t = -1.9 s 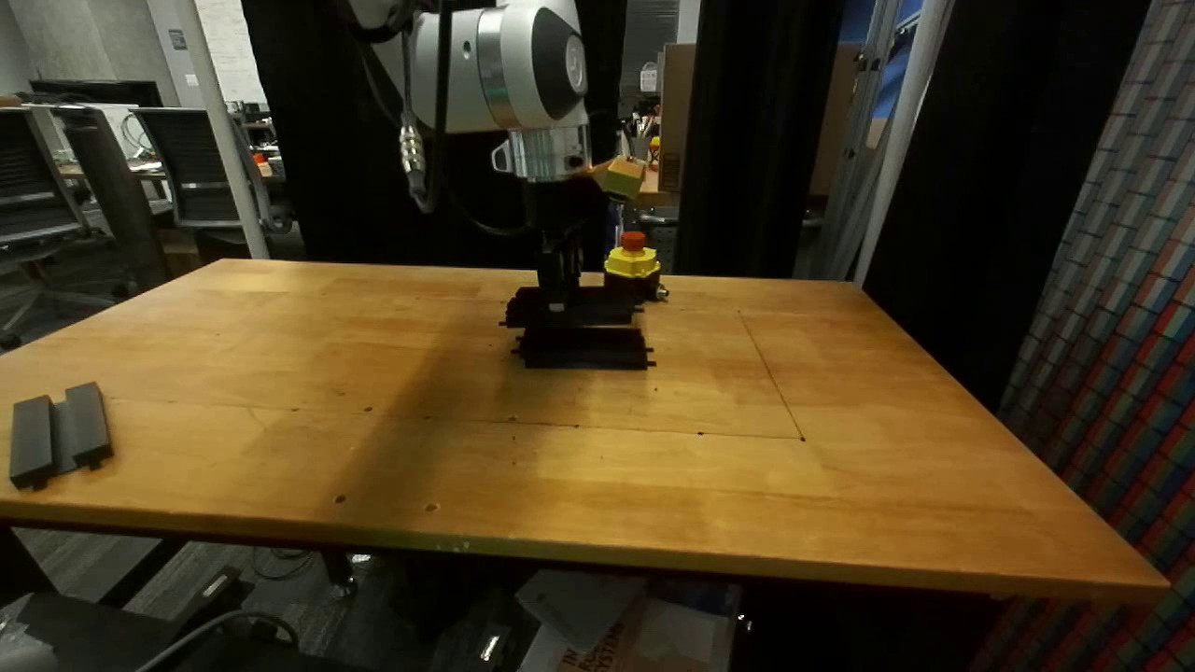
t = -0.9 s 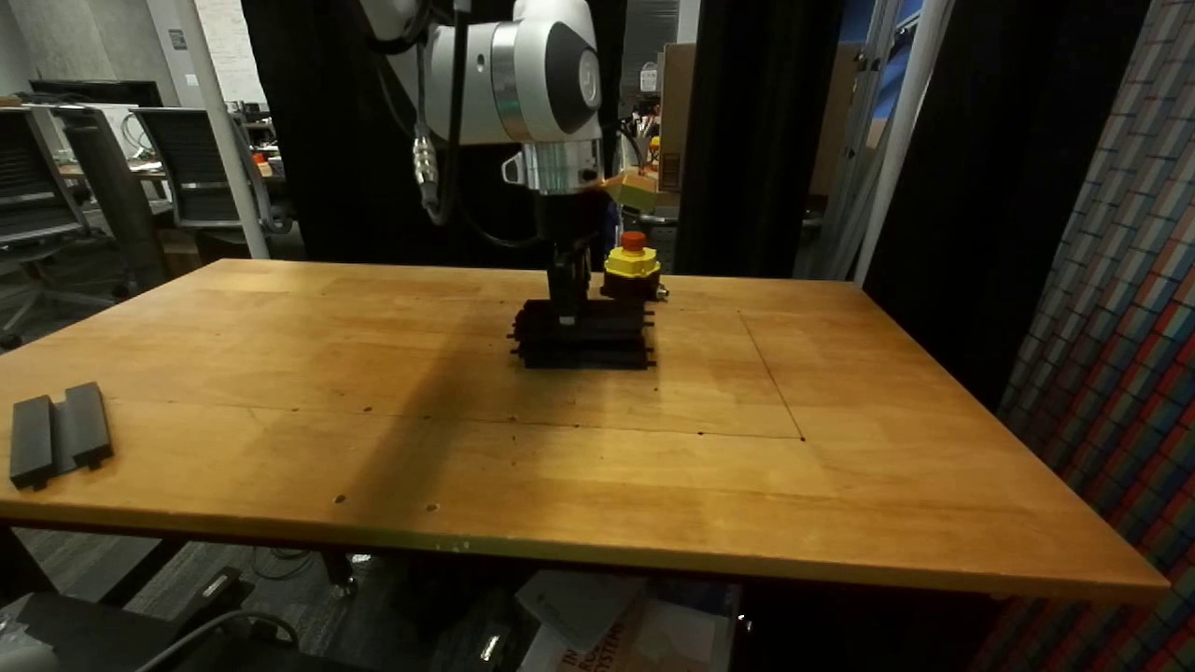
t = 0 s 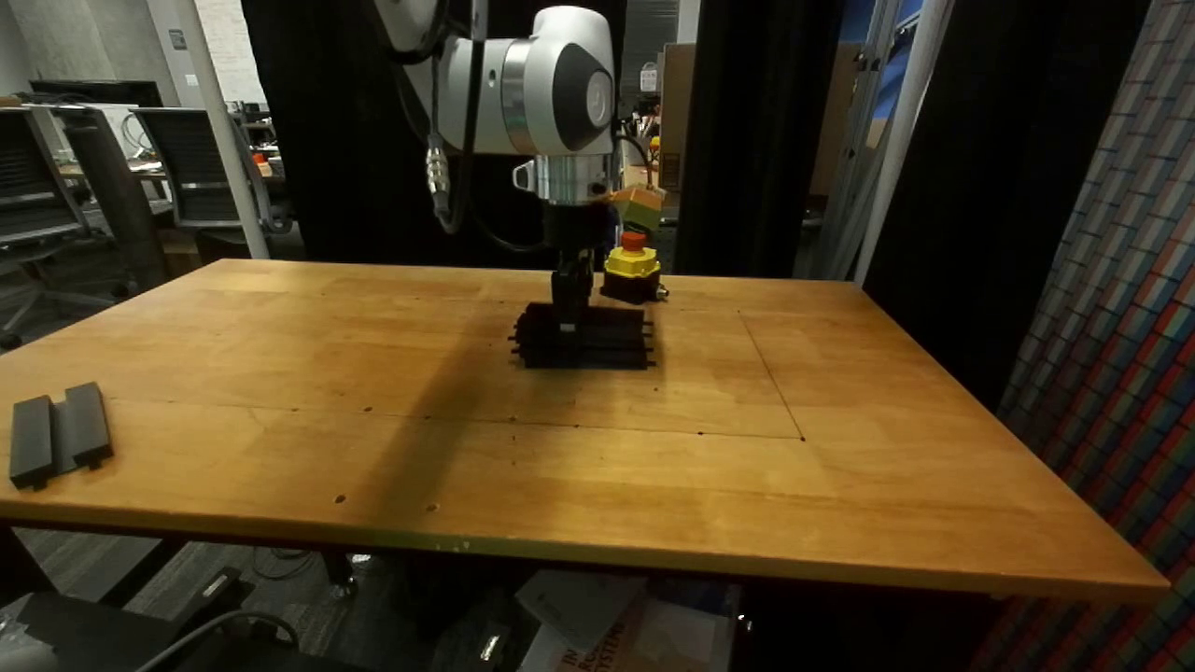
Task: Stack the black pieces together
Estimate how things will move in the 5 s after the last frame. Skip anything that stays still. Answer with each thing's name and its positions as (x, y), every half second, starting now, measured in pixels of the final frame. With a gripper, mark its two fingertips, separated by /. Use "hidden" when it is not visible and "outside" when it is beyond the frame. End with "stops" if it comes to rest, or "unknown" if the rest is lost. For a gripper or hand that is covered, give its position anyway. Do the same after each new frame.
gripper: (582, 326)/(574, 347) (587, 325)/(579, 346) (586, 326)/(581, 347) (587, 326)/(583, 348) (590, 318)/(584, 346) (570, 270)/(552, 291) (513, 217)/(470, 231) (426, 224)/(365, 232) (359, 259)/(291, 269) (285, 318)/(201, 332) (184, 346)/(80, 372)

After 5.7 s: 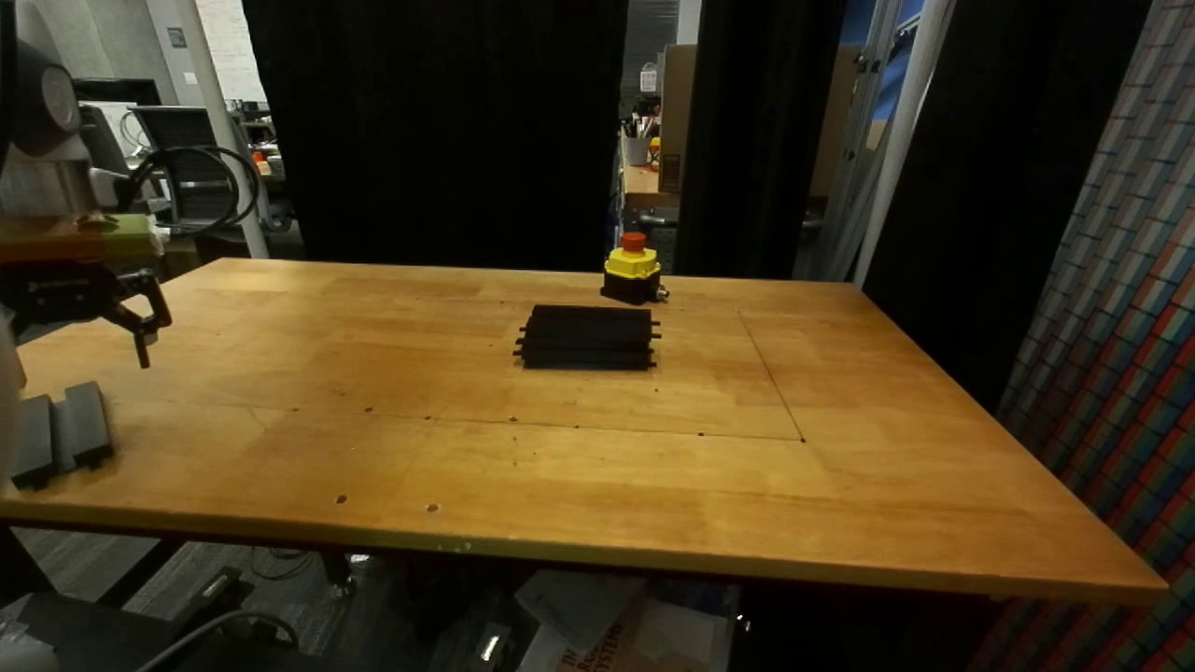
black grooved piece: (60, 435) (60, 435) (60, 435) (60, 434) (64, 432) (101, 419) (235, 363) (415, 282) (538, 246) (583, 250) (593, 261)
gripper: (143, 363)/(29, 383) (120, 385)/(1, 406) (109, 404)/outside (113, 410)/outside (112, 409)/(22, 428) (138, 404)/(52, 423) (262, 349)/(185, 368) (437, 271)/(385, 294) (548, 232)/(522, 254) (592, 239)/(581, 259) (589, 255)/(578, 274)

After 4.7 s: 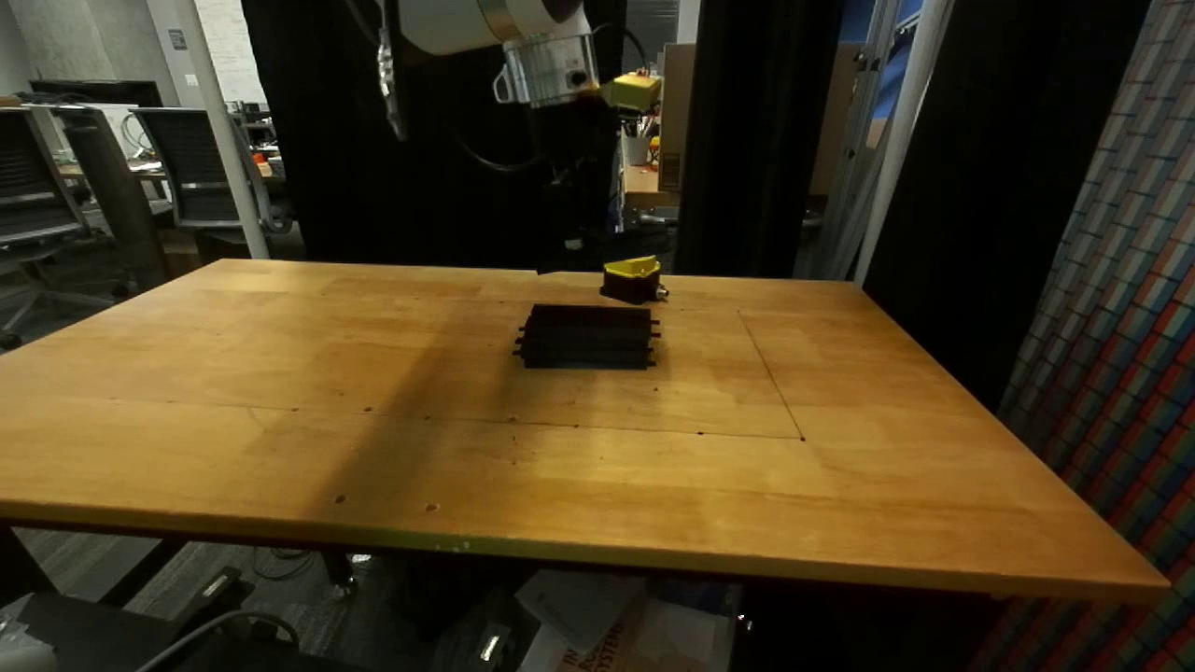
black grooved piece: (597, 252) (591, 266) (587, 285) (592, 296) (597, 305) stops
gripper: (596, 246)/(586, 266) (584, 260)/(574, 279) (576, 278)/(566, 297) (581, 290)/(573, 309) (586, 298)/(579, 317) (586, 303)/(580, 323) (586, 304)/(580, 324) (589, 294)/(580, 320) (584, 233)/(557, 245) (582, 91)/(503, 70) outside

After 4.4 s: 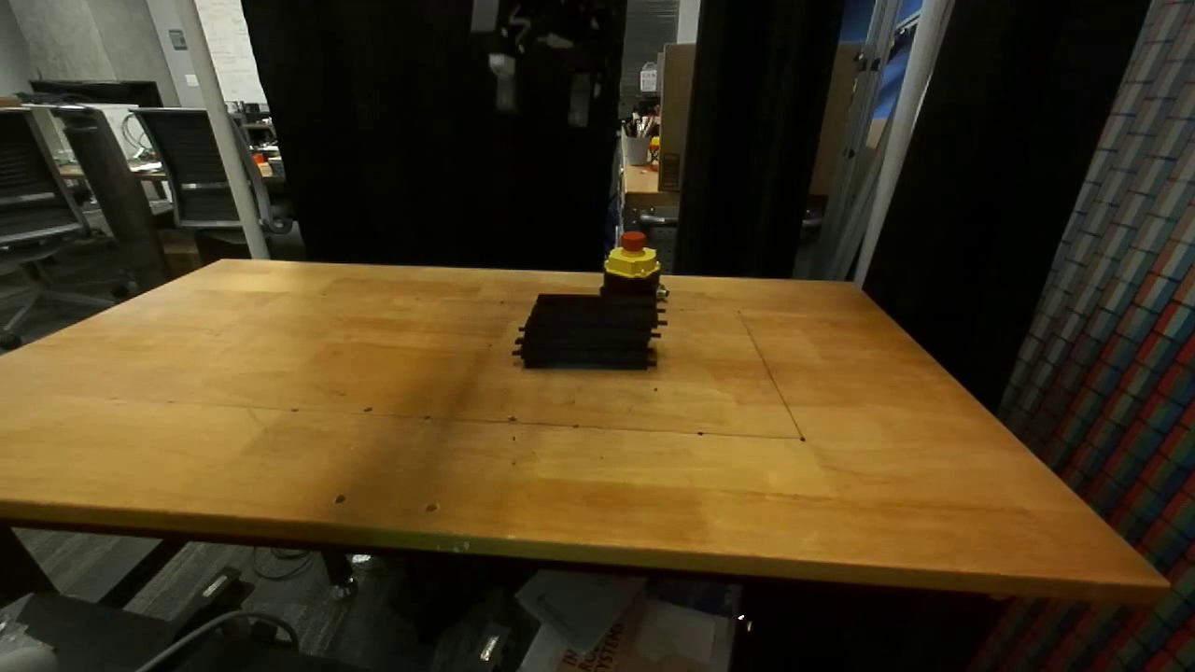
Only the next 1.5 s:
gripper: (584, 121)/(518, 108) outside (498, 35)/outside (389, 63)/(242, 28)

